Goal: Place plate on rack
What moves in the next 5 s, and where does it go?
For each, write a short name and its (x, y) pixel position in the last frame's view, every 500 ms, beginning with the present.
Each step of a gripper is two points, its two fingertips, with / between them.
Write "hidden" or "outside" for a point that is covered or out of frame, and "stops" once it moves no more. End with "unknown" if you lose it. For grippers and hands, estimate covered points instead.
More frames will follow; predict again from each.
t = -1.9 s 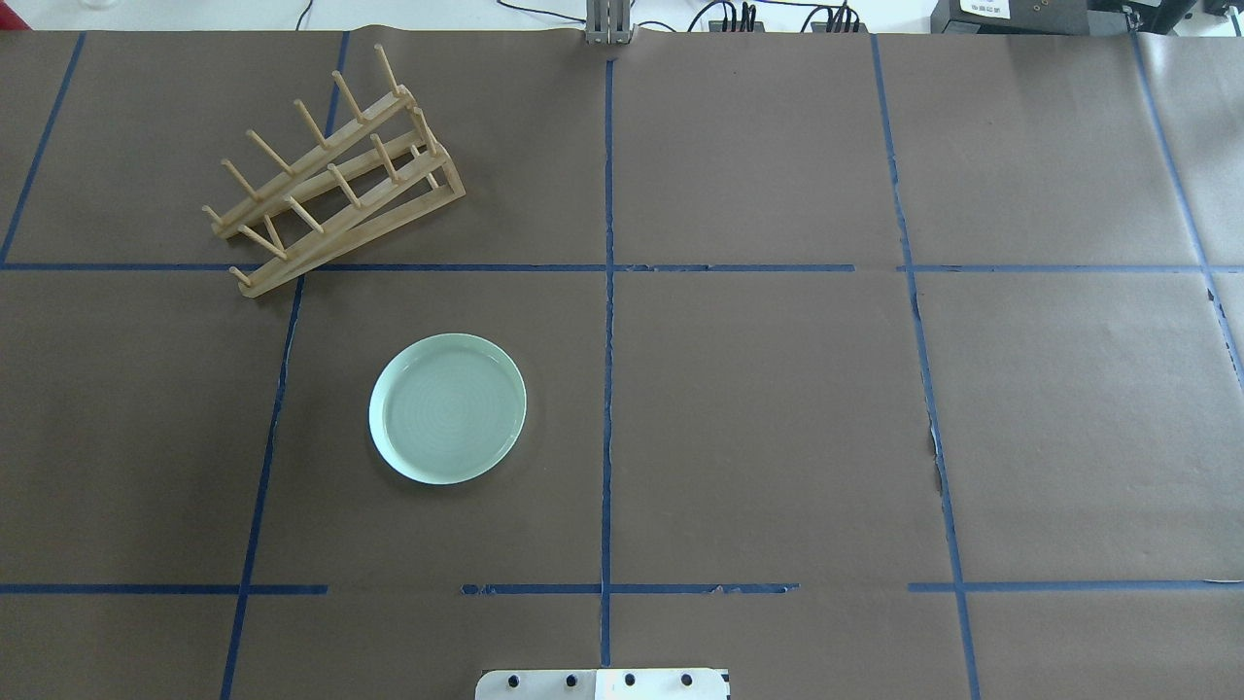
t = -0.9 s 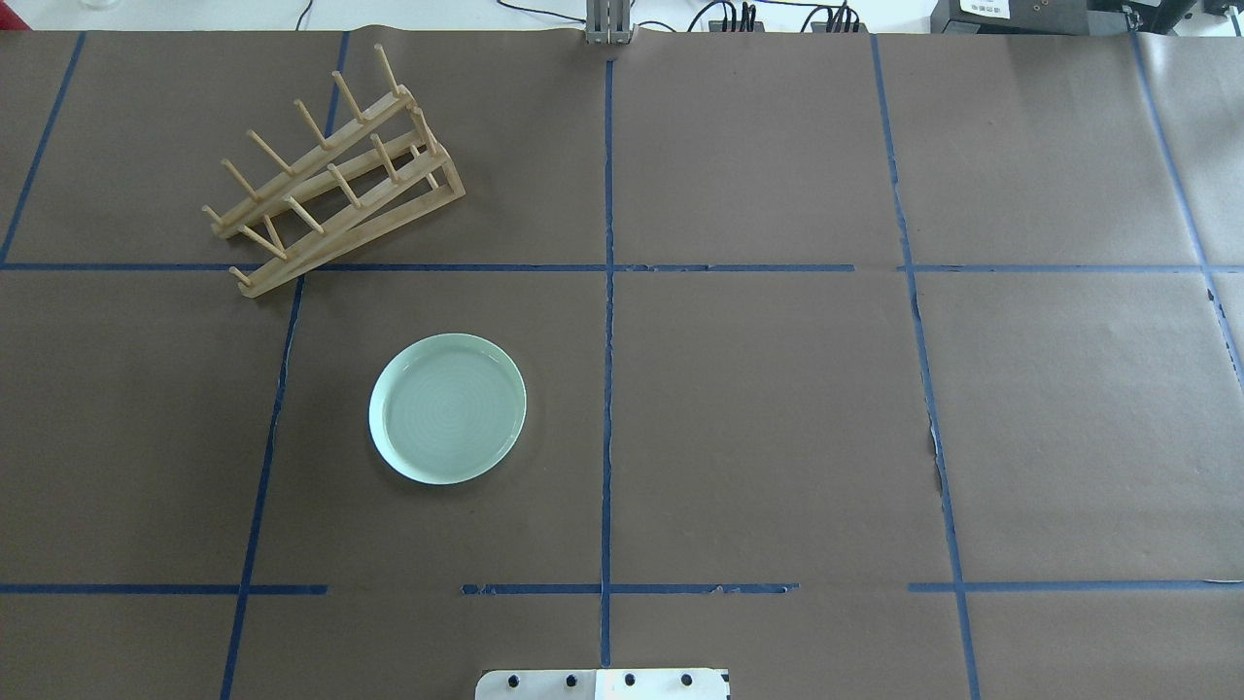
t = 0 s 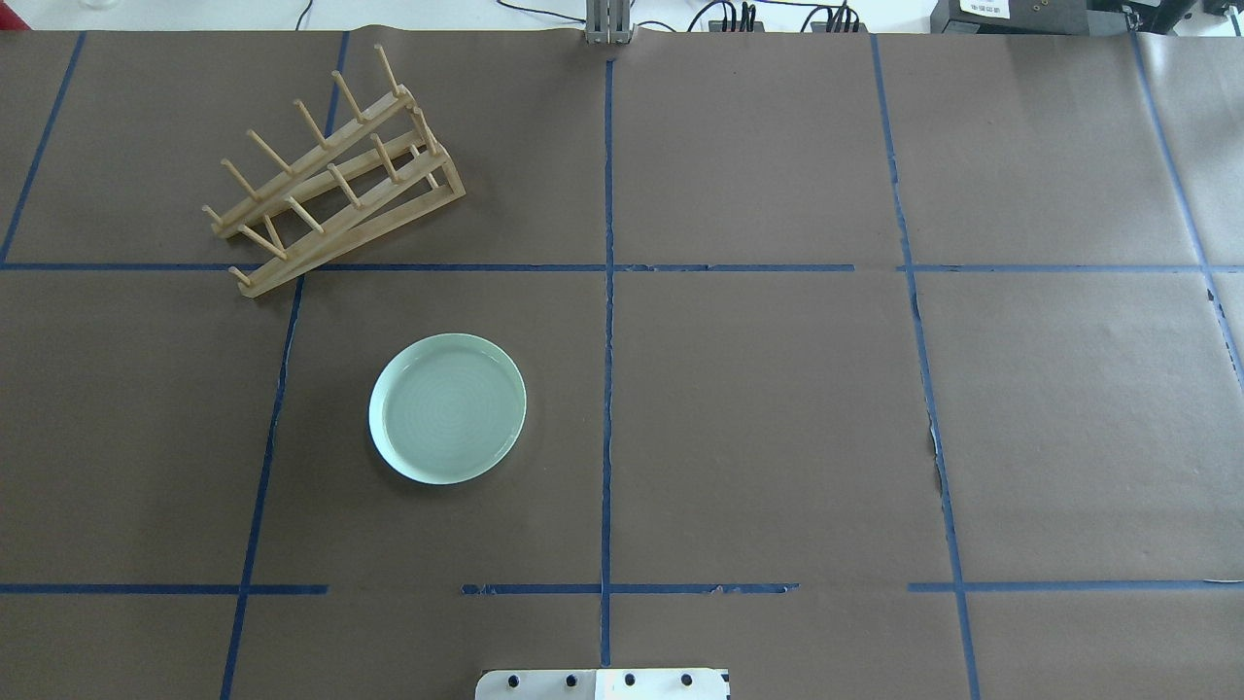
pale green plate: (447, 408) (447, 408) (447, 408) (447, 408) (447, 408) (447, 408) (447, 408) (442, 408) (432, 385) (396, 279) (334, 93)
robot's left gripper: outside (147, 213)/(238, 200) (341, 284)/(424, 265) (435, 318)/(508, 299) (474, 360)/(528, 343) (495, 372)/(520, 364) (500, 383)/(524, 376) (500, 391)/(517, 386) (502, 375)/(504, 375) (472, 265)/(474, 265) (395, 9)/(398, 7)

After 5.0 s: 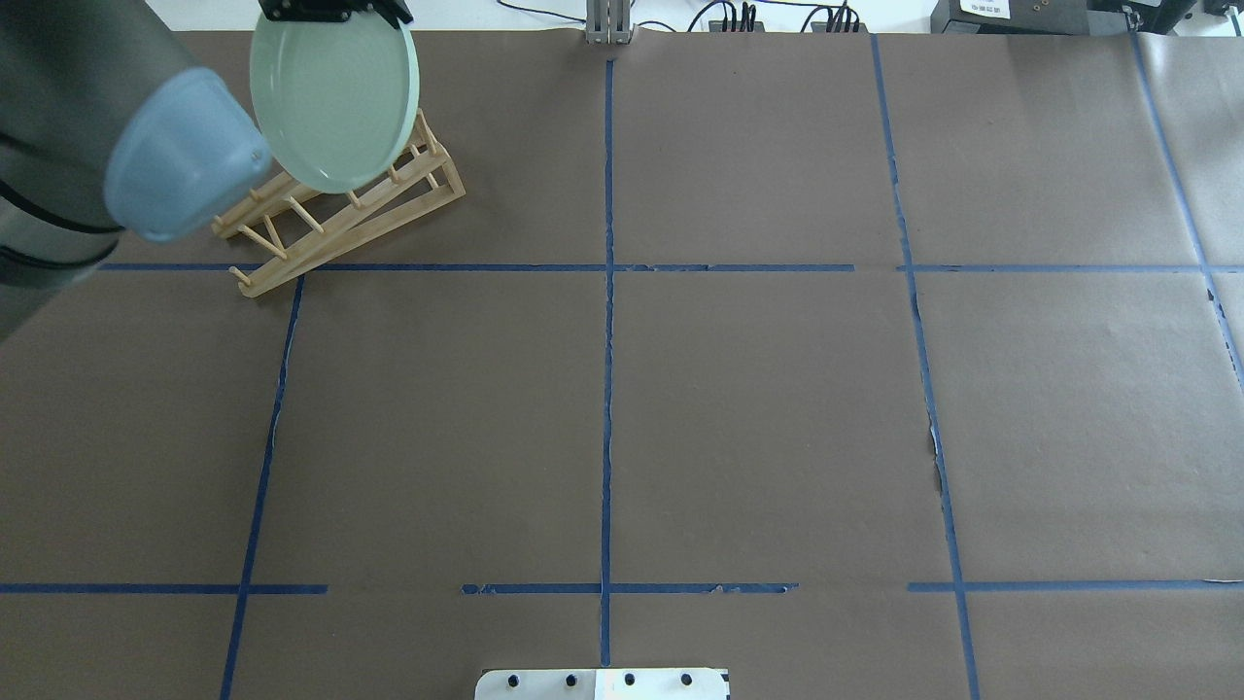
pale green plate: (334, 93) (316, 7) (368, 0) (373, 8) (370, 22) (369, 39) (367, 55) (366, 60) (377, 78) (385, 89) (385, 89)
robot's left gripper: (395, 9)/(398, 7) outside outside outside outside outside (362, 0)/outside (362, 8)/(363, 6) (372, 27)/(373, 26) (371, 41)/(378, 25) (343, 60)/(370, 6)

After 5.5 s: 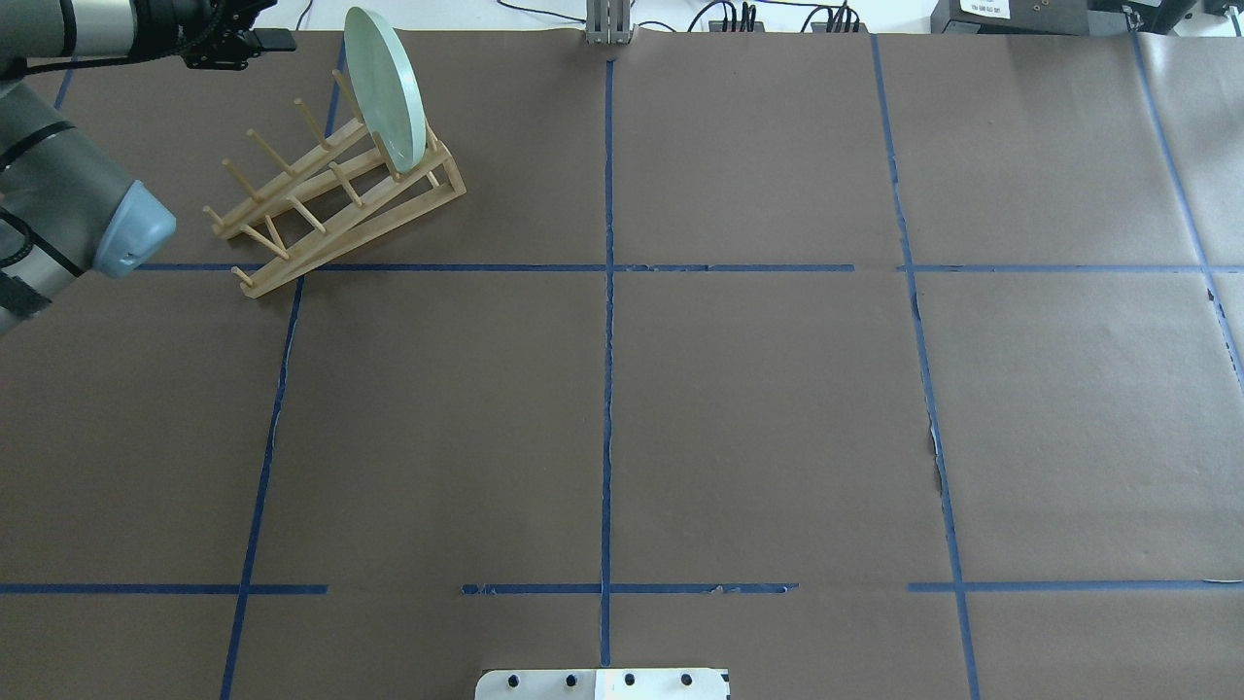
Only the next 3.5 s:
robot's left gripper: (295, 40)/outside (159, 28)/(237, 18) outside outside outside outside outside outside

